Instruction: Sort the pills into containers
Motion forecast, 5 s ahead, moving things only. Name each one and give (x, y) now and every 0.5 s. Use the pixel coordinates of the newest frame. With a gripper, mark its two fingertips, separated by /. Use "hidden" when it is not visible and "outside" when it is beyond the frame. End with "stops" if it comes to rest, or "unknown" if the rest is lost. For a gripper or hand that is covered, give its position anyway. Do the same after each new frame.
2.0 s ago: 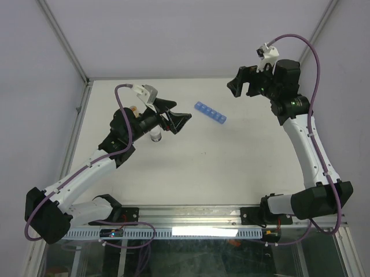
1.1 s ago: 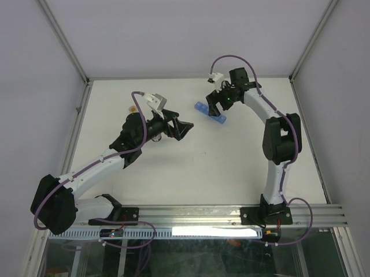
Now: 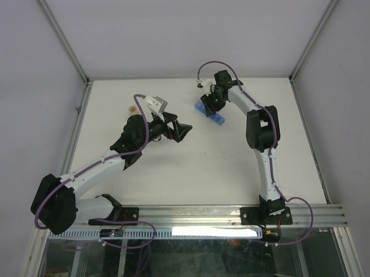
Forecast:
blue pill organizer: (210, 113) (216, 126) (228, 154) (228, 157) (227, 159) (227, 162) (227, 162) (228, 162) (230, 165) (231, 166) (231, 162)
robot's left gripper: (177, 116)/(191, 126) (178, 116)/(192, 127) (196, 135)/(204, 154) (201, 154)/(204, 176) (207, 154)/(209, 174) (213, 147)/(215, 164) (213, 152)/(214, 165) (214, 155)/(215, 164) (214, 160)/(215, 167) (216, 161)/(217, 169) (217, 158)/(218, 165)
robot's right gripper: (208, 115)/(213, 111) (215, 129)/(218, 124) (228, 157)/(229, 151) (227, 167)/(227, 153) (222, 162)/(221, 143) (228, 162)/(229, 145) (229, 162)/(230, 145) (229, 163)/(230, 147) (231, 170)/(231, 154) (229, 171)/(228, 155) (228, 170)/(227, 156)

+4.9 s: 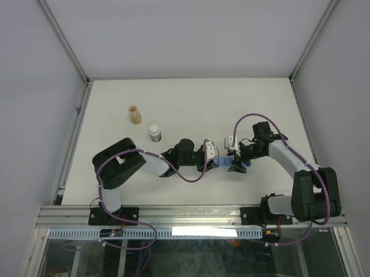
robot's left gripper: (217, 158)/(218, 165) (217, 159)/(218, 167) (216, 159)/(218, 167) (216, 159)/(218, 167) (216, 159)/(217, 167) (215, 160)/(216, 168) (215, 162)/(216, 170) (215, 162)/(216, 170) (213, 161)/(215, 169) (211, 157)/(214, 169) (210, 150)/(217, 167)
robot's right gripper: (228, 170)/(227, 156) (227, 169)/(226, 157) (226, 168)/(226, 158) (226, 168)/(225, 160) (225, 168)/(224, 161) (225, 165)/(226, 157) (226, 155)/(228, 150) (224, 158)/(226, 153) (225, 152)/(228, 146) (228, 150)/(232, 143) (229, 152)/(231, 144)

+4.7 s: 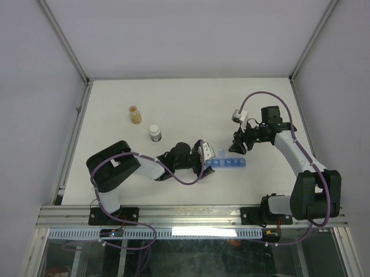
white-capped pill bottle: (155, 133) hidden hidden hidden (155, 133) (155, 133) (155, 133) (155, 133) (183, 130) (208, 126) (214, 127)
robot's left gripper: (209, 153)/(215, 171) (204, 152)/(212, 164) (185, 131)/(197, 138) (140, 108)/(157, 104) (145, 122)/(164, 118) (144, 128)/(160, 126) (148, 130)/(162, 128) (152, 131)/(159, 130) (178, 123)/(185, 122) (205, 120)/(210, 118) (213, 124)/(218, 121)
robot's right gripper: (229, 150)/(233, 142) (229, 157)/(231, 149) (230, 157)/(231, 150) (230, 157)/(231, 150) (230, 158)/(231, 150) (230, 158)/(231, 150) (230, 158)/(231, 150) (230, 158)/(231, 150) (222, 153)/(224, 135) (216, 140)/(217, 120) (212, 138)/(214, 121)

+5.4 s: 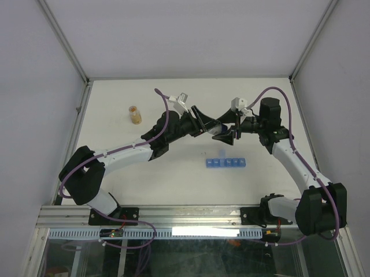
white-capped pill bottle: (217, 129) (218, 129) (218, 129) (218, 134) (218, 137) (219, 140) stops
robot's left gripper: (214, 125)/(219, 122) (214, 125)/(219, 122) (214, 126)/(220, 123) (208, 121)/(218, 121) (196, 120)/(202, 131) (200, 123)/(206, 144) (211, 130)/(211, 146) (214, 132)/(214, 145) (215, 134)/(215, 145) (215, 135)/(215, 147) (215, 137)/(215, 146)
robot's right gripper: (212, 137)/(213, 122) (210, 138)/(212, 125) (211, 137)/(212, 126) (214, 142)/(214, 132) (217, 145)/(216, 135) (218, 148)/(217, 138) stops

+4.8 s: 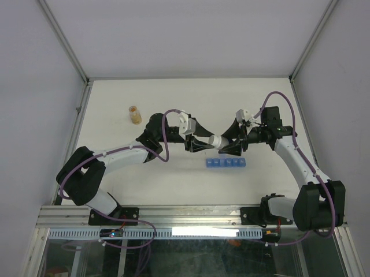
robot's left gripper: (215, 137)/(214, 146) (213, 137)/(215, 143) (213, 136)/(216, 139) (198, 125)/(205, 139) (197, 131)/(197, 154) (209, 133)/(208, 152) (213, 134)/(213, 148) (214, 137)/(214, 146) (212, 137)/(214, 144) (209, 137)/(217, 141) (198, 124)/(206, 143)

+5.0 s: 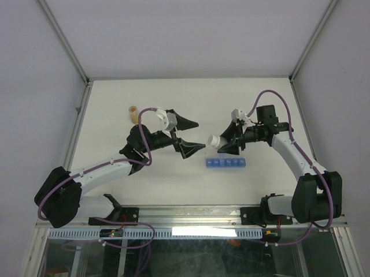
robot's left gripper: (199, 124)/(205, 144) (209, 132)/(209, 149) (213, 136)/(212, 148) (213, 142)/(213, 144) (215, 137)/(218, 141) (213, 135)/(219, 138) (206, 125)/(217, 141) (209, 130)/(211, 152) (215, 134)/(215, 151) (215, 137)/(215, 146) (216, 136)/(217, 142)

